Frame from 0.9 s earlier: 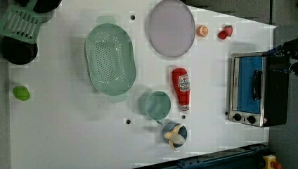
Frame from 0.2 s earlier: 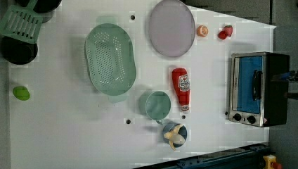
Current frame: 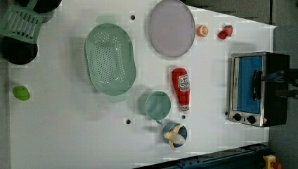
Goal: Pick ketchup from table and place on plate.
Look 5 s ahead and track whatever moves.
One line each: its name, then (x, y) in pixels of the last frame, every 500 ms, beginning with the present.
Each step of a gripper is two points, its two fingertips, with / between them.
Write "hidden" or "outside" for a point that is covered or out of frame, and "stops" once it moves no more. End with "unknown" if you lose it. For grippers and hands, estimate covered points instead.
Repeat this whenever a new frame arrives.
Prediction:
red ketchup bottle: (182, 88) (182, 88) (182, 88) (182, 88) (181, 87) (184, 83) (200, 78) (222, 68) (209, 54) (197, 40) (186, 36)
black two-finger gripper: (262, 78)/(276, 93) (211, 91)/(226, 93) (194, 87)/(209, 87) (183, 89)/(196, 89) (174, 90)/(185, 90) (175, 86)/(186, 87) (189, 82)/(201, 83) (210, 71)/(222, 72) (198, 56)/(210, 56) (186, 41)/(197, 41) (177, 35)/(188, 34)

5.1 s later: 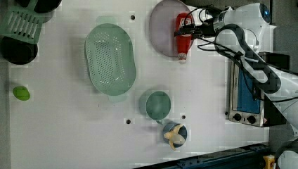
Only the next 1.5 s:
black two-finger gripper: (175, 34)/(185, 33) (193, 24)/(206, 33) (224, 27)/(238, 43) (266, 40)/(278, 60)

